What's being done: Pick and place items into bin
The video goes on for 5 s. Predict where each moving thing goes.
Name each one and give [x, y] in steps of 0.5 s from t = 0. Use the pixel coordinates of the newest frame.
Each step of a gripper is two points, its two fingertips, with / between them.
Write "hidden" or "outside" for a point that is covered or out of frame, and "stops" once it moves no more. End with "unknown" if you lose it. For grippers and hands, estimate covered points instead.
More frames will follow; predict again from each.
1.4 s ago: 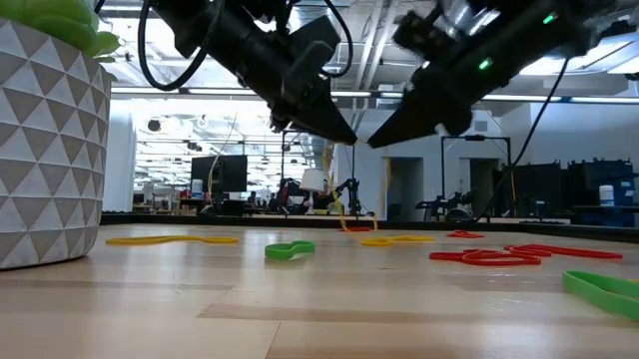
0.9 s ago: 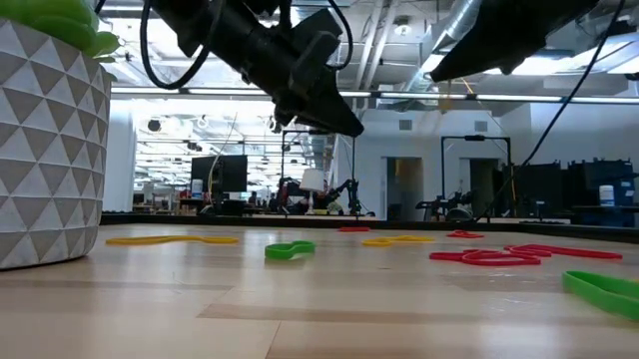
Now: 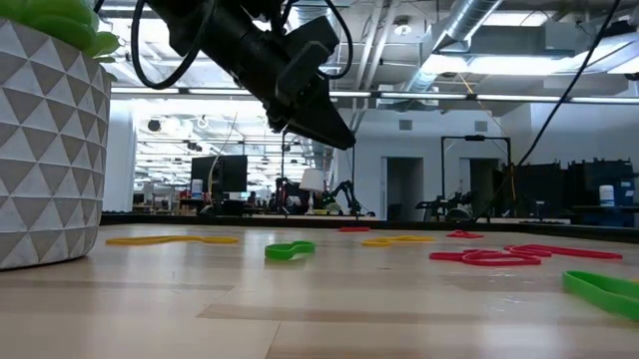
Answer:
yellow rubber band: [172, 240] [172, 240] [172, 240] [172, 240] [172, 240] [172, 240] [172, 240] [172, 240] [177, 240] [285, 220] hidden
robot's left gripper: [348, 146]/[353, 144] [347, 148]/[351, 147] [344, 150]/[348, 150] [332, 115]/[336, 113] [292, 92]/[296, 91] [271, 72]/[276, 72] [237, 54]/[243, 54] [235, 55]/[241, 56] stops
robot's right gripper: outside outside outside [526, 80]/[522, 82] [384, 83]/[381, 87] [287, 164]/[286, 165] [223, 201]/[229, 201] [219, 247]/[226, 245] [238, 264]/[238, 263] [315, 171]/[315, 171] outside

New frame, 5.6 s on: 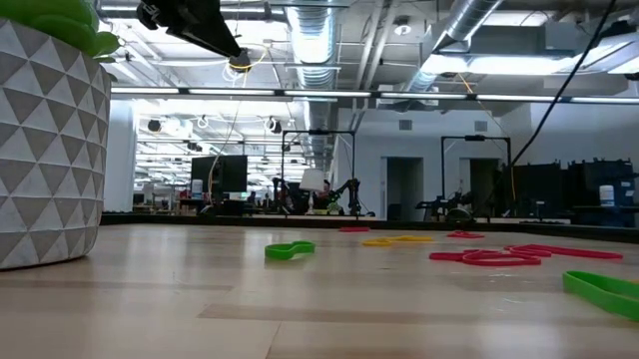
robot's left gripper: [232, 54]/[238, 54] [232, 54]/[238, 55] [232, 54]/[238, 55] [232, 54]/[238, 55] [233, 52]/[239, 53] [239, 33]/[245, 36] [244, 36]/[251, 39] [245, 40]/[251, 43] [277, 70]/[279, 71] [357, 158]/[360, 155] [383, 214]/[389, 215]
robot's right gripper: outside outside outside outside outside outside outside outside [565, 114]/[558, 116] [500, 121]/[499, 121] [467, 109]/[470, 108]

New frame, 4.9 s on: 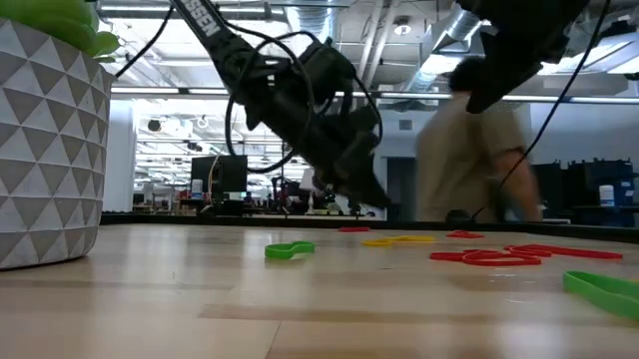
yellow rubber band: [396, 240] [396, 240] [396, 240] [396, 240] [394, 230] [387, 205] [382, 185] [383, 185] [391, 178] [398, 174] [397, 177]
robot's left gripper: [383, 207]/[388, 207] [373, 219]/[379, 221] [385, 216]/[391, 218] [395, 235]/[402, 238] [389, 248]/[390, 249] [379, 183]/[379, 183] [387, 150]/[387, 150] [391, 147]/[391, 147] [407, 129]/[407, 129] [410, 126]/[410, 126] [401, 136]/[401, 136]
robot's right gripper: [470, 111]/[473, 111] [471, 98]/[476, 99] [475, 127]/[479, 126] [478, 138]/[482, 136] [484, 140]/[488, 139] [476, 148]/[478, 147] [463, 182]/[464, 180] [431, 158]/[436, 153] [410, 153]/[418, 152] [415, 158]/[417, 158] [421, 163]/[421, 163]

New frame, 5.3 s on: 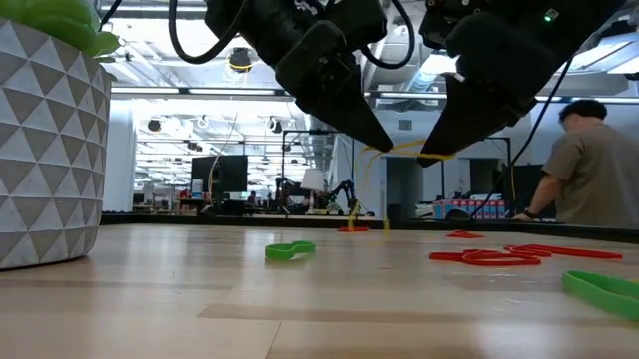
yellow rubber band: [391, 182] [406, 186] [409, 192] [468, 189] [543, 183] [602, 170] hidden hidden hidden hidden hidden
robot's left gripper: [390, 149]/[390, 149] [415, 123]/[415, 123] [411, 132]/[412, 131] [402, 180]/[404, 185] [393, 184]/[396, 189] [387, 188]/[391, 193] [388, 188]/[391, 193] [390, 185]/[394, 190] [390, 185]/[394, 190] [394, 187]/[397, 191] [389, 196]/[387, 200]
robot's right gripper: [422, 163]/[422, 163] [421, 164]/[421, 164] [420, 163]/[420, 163] [432, 166]/[432, 166] [511, 102]/[511, 102] outside outside outside outside outside outside

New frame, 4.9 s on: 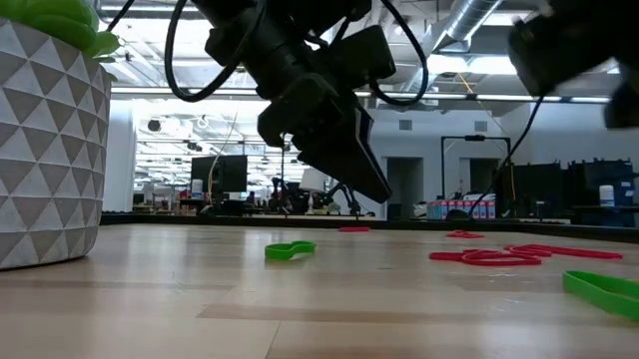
robot's left gripper: [389, 196]/[387, 201] [388, 197]/[385, 201] [388, 198]/[385, 202] [387, 198]/[384, 202] [384, 200]/[381, 205] [383, 201]/[380, 206] [389, 197]/[386, 201] [388, 197]/[385, 201] [389, 197]/[385, 201] [375, 175]/[370, 178] [331, 38]/[327, 37]

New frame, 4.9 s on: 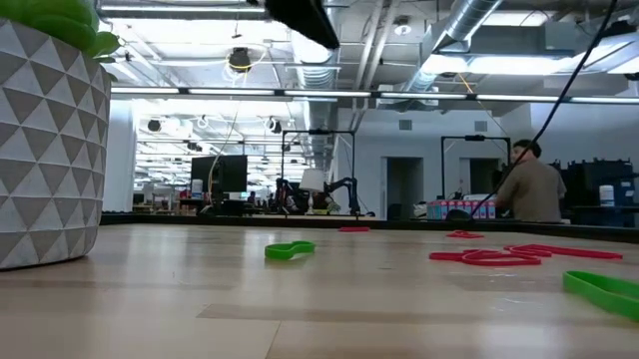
robot's left gripper: [336, 50]/[331, 50] [348, 121]/[350, 115] [354, 194]/[362, 194] [344, 170]/[350, 169] [344, 194]/[351, 191] [356, 198]/[364, 197] [363, 180]/[369, 179] [335, 86]/[339, 82] [302, 68]/[303, 65] [262, 46]/[265, 42] [259, 62]/[262, 58]
robot's right gripper: outside [528, 52]/[527, 56] [474, 106]/[473, 110] [466, 144]/[464, 147] [459, 188]/[460, 188] [459, 208]/[460, 206] [459, 208]/[461, 207] [427, 187]/[429, 187] [396, 157]/[404, 160] [364, 197]/[373, 198] [363, 214]/[374, 213]

